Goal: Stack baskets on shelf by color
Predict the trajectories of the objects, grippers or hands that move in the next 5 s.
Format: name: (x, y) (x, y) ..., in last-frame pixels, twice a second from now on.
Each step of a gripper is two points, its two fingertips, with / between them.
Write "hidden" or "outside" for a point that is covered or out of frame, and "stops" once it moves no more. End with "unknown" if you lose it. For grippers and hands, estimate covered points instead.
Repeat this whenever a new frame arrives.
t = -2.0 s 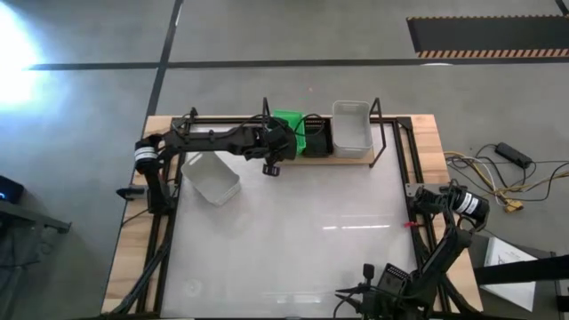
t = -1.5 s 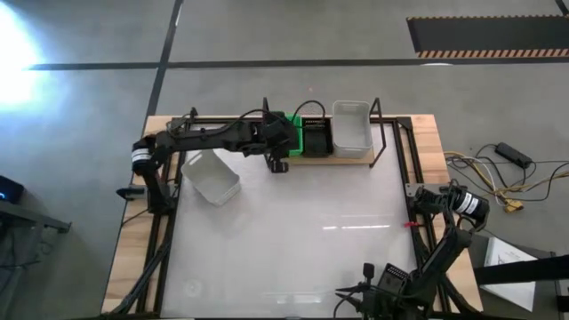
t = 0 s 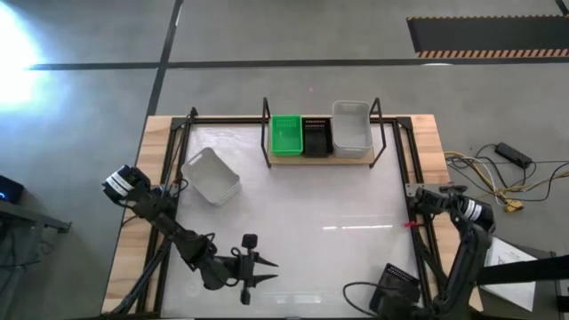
black plastic basket: (395, 288) (386, 285) (344, 252) (304, 180) (316, 129) (316, 133) (317, 136) (317, 135) (322, 135) stops
gray plastic basket: (351, 129) (351, 129) (351, 129) (351, 129) (351, 129) (351, 129) (351, 129) (352, 129) (359, 131) stops
robot's right gripper: outside/(387, 315) (372, 312)/(374, 305) (333, 287)/(333, 287) (295, 199)/(295, 199) (304, 144)/(304, 144) (306, 147)/(306, 147) (305, 150)/(305, 146) (314, 151)/(315, 146) (321, 146)/(321, 145) (318, 154)/(320, 147) (317, 157)/(318, 152)

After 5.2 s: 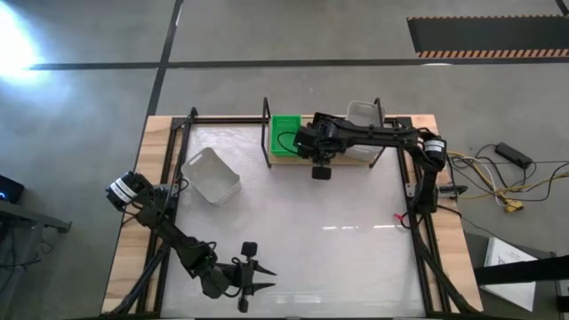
robot's right gripper: (317, 156)/(318, 153) (318, 152)/(318, 152) (319, 159)/(319, 151) (313, 155)/(314, 149) (311, 157)/(311, 157) (313, 152)/(313, 147) (331, 152)/(333, 144) (345, 145)/(349, 137) (343, 147)/(346, 142) (341, 153)/(341, 152) (341, 153)/(341, 149)

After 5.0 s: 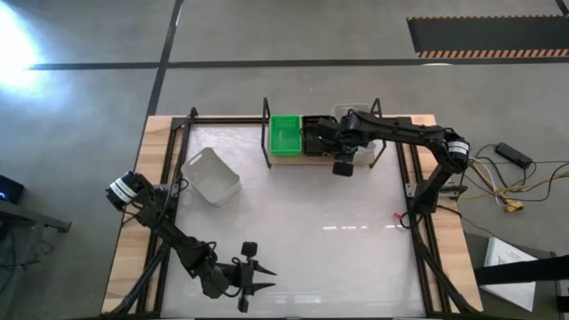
gray plastic basket: (211, 176) (211, 176) (211, 176) (211, 176) (212, 177) (220, 182) (240, 196) (298, 232) (311, 235) stops
robot's left gripper: (277, 276)/(276, 283) (277, 279)/(277, 287) (242, 222)/(245, 229) (219, 184)/(225, 191) (215, 183)/(226, 193) (224, 190)/(233, 200) (250, 219)/(250, 220) (299, 264)/(299, 264) (315, 256)/(316, 267) (293, 253)/(293, 270) (270, 255)/(274, 270)
robot's right gripper: (341, 153)/(341, 149) (322, 174)/(323, 168) (311, 270)/(310, 265) (309, 287)/(309, 285) (306, 291)/(306, 290) (306, 292)/(306, 290) (318, 303)/(317, 301) (338, 316)/(338, 314) (339, 309)/(339, 307) (317, 291)/(317, 288) (299, 270)/(301, 257)

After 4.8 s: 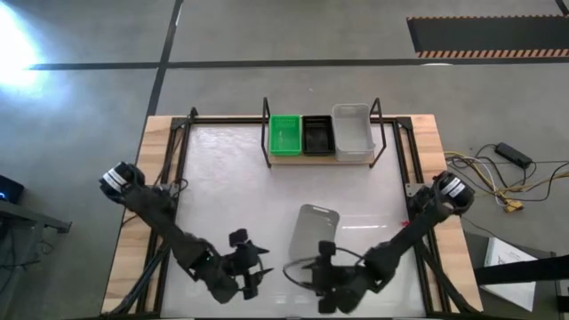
gray plastic basket: (315, 236) (315, 236) (319, 242) (331, 187) (356, 115) (356, 124) (355, 130) stops
robot's right gripper: (302, 283)/(303, 271) (297, 266)/(299, 255) (317, 271)/(317, 271) (336, 222)/(336, 222) (354, 142)/(354, 142) (353, 148)/(353, 148) (354, 149)/(354, 144) (344, 183)/(344, 178) (351, 201)/(351, 201) (355, 200)/(355, 200) (360, 190)/(360, 190)

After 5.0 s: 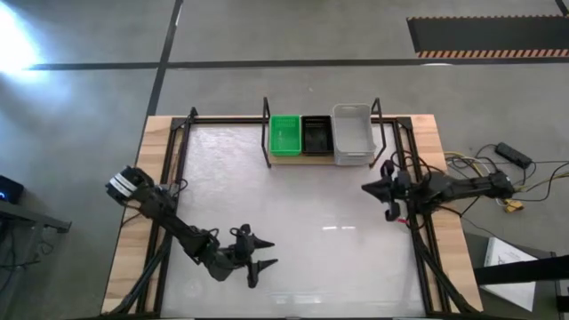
robot's left gripper: (276, 247)/(279, 261) (264, 230)/(268, 242) (248, 204)/(252, 216) (235, 175)/(236, 180) (231, 179)/(231, 179) (224, 185)/(224, 185) (225, 193)/(225, 193) stops
robot's right gripper: (360, 190)/(360, 190) (359, 176)/(359, 176) (358, 172)/(358, 172) (358, 171)/(358, 171) (358, 172)/(358, 171) (358, 171)/(358, 171) (358, 171)/(358, 171) (358, 171)/(358, 171) (358, 173)/(358, 173) (359, 188)/(359, 188) (358, 188)/(358, 188)

